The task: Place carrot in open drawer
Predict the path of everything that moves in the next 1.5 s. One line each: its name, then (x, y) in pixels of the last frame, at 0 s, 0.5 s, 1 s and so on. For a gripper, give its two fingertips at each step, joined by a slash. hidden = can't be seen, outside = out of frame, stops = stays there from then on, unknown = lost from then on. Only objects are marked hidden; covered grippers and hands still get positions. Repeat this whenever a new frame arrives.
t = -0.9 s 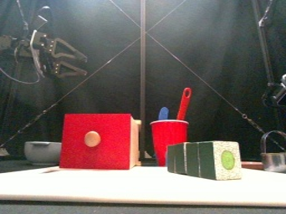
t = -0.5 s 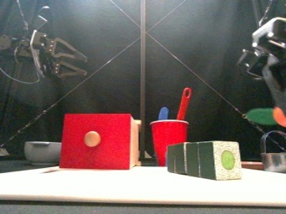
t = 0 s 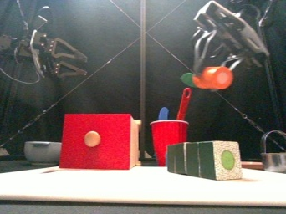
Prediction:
orange toy carrot: (210, 79) (157, 79) (130, 96) (114, 108)
left gripper: (87, 60)/(86, 73) (87, 60)/(86, 73) (86, 62)/(86, 75) (84, 68)/(83, 80)
right gripper: (197, 75)/(219, 75) (147, 75)/(167, 77) (122, 95)/(139, 95) (107, 109)/(123, 107)

